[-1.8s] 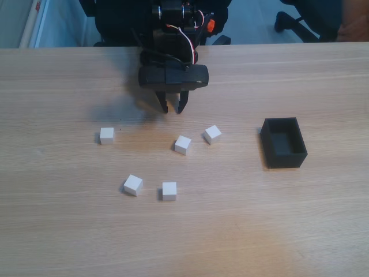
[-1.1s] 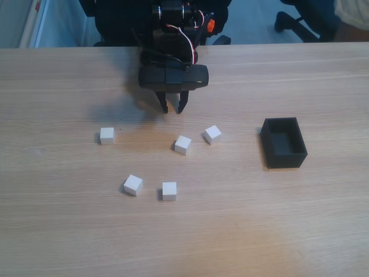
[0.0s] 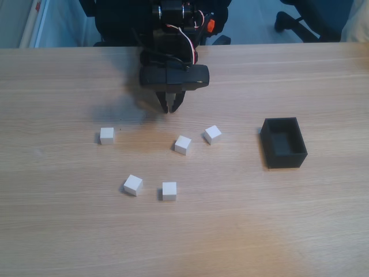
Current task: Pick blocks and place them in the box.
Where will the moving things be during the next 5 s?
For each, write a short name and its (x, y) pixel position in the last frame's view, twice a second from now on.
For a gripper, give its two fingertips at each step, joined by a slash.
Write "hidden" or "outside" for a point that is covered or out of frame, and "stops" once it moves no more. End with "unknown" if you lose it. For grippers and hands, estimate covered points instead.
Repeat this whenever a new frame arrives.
white cube: (183, 145) (183, 145) (183, 145) (183, 145) (183, 145) (174, 142) (195, 129) (258, 114) (273, 122) (277, 136) (280, 148)
gripper: (168, 112)/(168, 112) (174, 116)/(177, 116) (187, 122)/(214, 122) (179, 141)/(203, 144) (169, 151)/(189, 156) (171, 145)/(180, 146) (193, 134)/(200, 134) (261, 114)/(268, 112) (279, 119)/(287, 116) (264, 125)/(280, 121) (193, 117)/(217, 117)

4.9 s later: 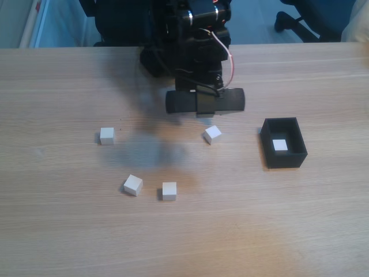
white cube: (213, 134) (213, 134) (213, 134) (223, 130) (240, 122) (256, 115) (274, 119) (280, 130) (277, 139) stops
gripper: (196, 118)/(218, 118) (195, 126)/(222, 125) (199, 136)/(224, 133) (202, 144)/(222, 142) (200, 138)/(206, 137) (234, 123)/(240, 121) (276, 119)/(283, 117) (276, 120)/(291, 115) (199, 134)/(210, 133) (169, 166)/(195, 167) (150, 187)/(177, 190)

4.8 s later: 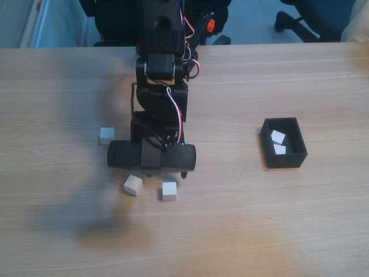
white cube: (169, 191) (169, 191) (164, 191) (212, 149) (261, 131) (291, 141) (291, 149) (291, 152) stops
white cube: (133, 185) (133, 185) (133, 185) (133, 185) (133, 185) (133, 185) (133, 185) (133, 185) (133, 185) (133, 185) (153, 171)
gripper: (154, 180)/(180, 182) (154, 194)/(181, 197) (156, 198)/(167, 199) (196, 167)/(203, 167) (273, 111)/(280, 108) (288, 128)/(304, 121) (233, 138)/(234, 138) (162, 157)/(180, 159) (134, 167)/(154, 173) (128, 186)/(148, 193) (126, 187)/(142, 192)

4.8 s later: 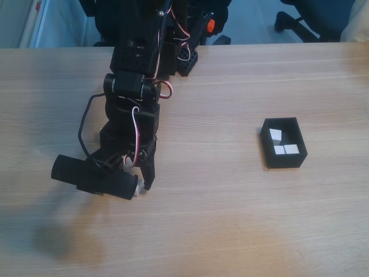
white cube: (133, 185) (183, 151) (232, 116) (265, 102) (273, 119) (277, 130) (278, 135) (278, 139) stops
gripper: (124, 186)/(143, 193) (129, 188)/(135, 190) (194, 135)/(202, 135) (270, 101)/(276, 99) (284, 114)/(291, 111) (269, 120)/(279, 117) (173, 131)/(173, 131) (144, 124)/(162, 128) (125, 125)/(143, 132) (107, 133)/(124, 142) (100, 139)/(117, 148)

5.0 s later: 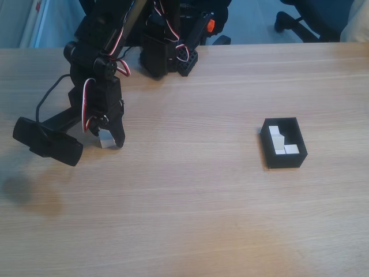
white cube: (107, 138) (102, 138) (101, 140) (102, 142) (115, 134) (182, 114) (260, 105) (282, 121) (285, 131) (286, 133) (286, 135)
gripper: (100, 139)/(117, 148) (97, 138)/(113, 147) (101, 140)/(108, 143) (98, 144)/(114, 152) (100, 143)/(106, 146) (178, 121)/(185, 122) (268, 107)/(274, 104) (288, 117)/(298, 113) (276, 114)/(277, 114) (188, 109)/(188, 109) (175, 110)/(175, 110)

